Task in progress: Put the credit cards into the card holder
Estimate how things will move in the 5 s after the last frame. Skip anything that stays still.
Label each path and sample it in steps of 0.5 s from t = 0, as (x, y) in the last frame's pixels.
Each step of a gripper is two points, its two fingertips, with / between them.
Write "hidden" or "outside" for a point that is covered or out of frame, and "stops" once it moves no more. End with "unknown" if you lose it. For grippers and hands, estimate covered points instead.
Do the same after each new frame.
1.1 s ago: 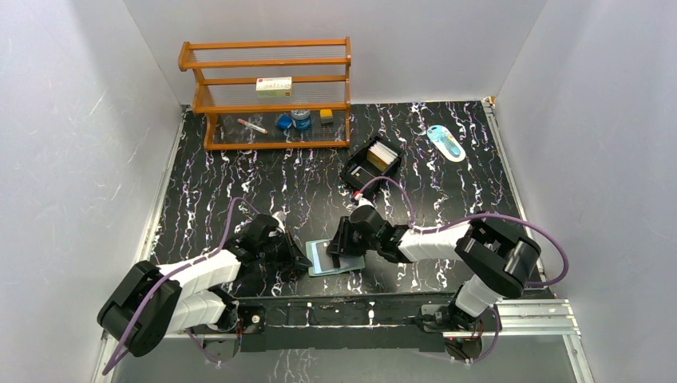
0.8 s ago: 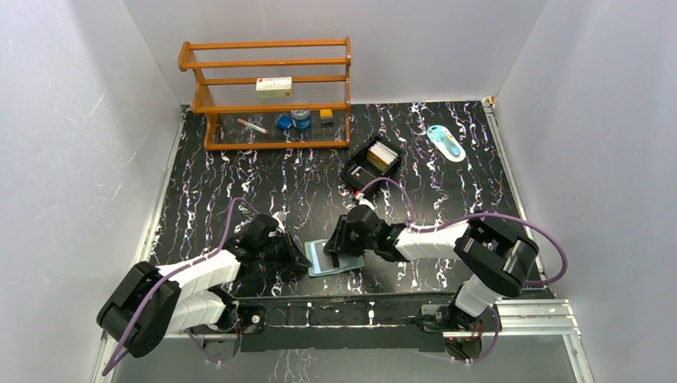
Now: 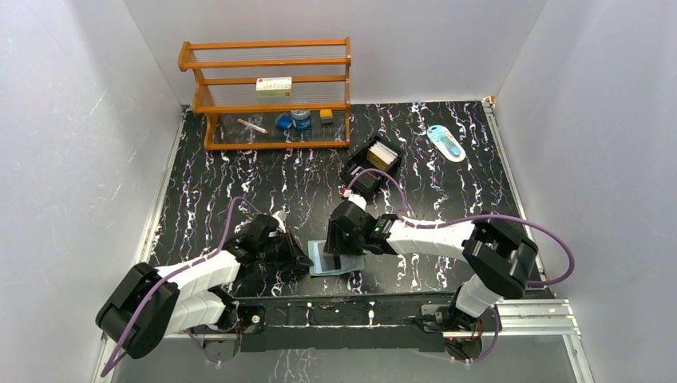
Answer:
robot's left gripper: (311, 263)/(312, 262) (311, 263)/(312, 262) (310, 264)/(312, 263) (315, 261)/(318, 259) (317, 258)/(318, 257) (318, 258)/(319, 257) (317, 258)/(318, 257) (317, 251)/(318, 251) (316, 253)/(320, 251) (319, 251)/(320, 251) (323, 249)/(325, 249)
robot's right gripper: (325, 249)/(339, 250) (325, 253)/(338, 253) (325, 254)/(334, 254) (327, 254)/(335, 254) (328, 253)/(340, 253) (328, 255)/(342, 255) (322, 255)/(335, 256) (335, 251)/(340, 252) (337, 257)/(339, 257) stops

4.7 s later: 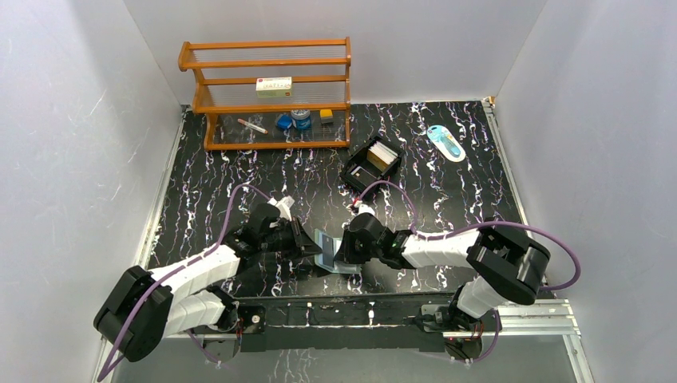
robot's right gripper: (335, 258)/(338, 258) (333, 258)/(335, 258) (332, 258)/(334, 258) (336, 246)/(348, 246) (338, 226)/(354, 224) (366, 175)/(384, 169) (369, 162)/(383, 151) (373, 158)/(384, 147) (376, 162)/(384, 152) (379, 158)/(384, 153) (382, 155)/(385, 153)

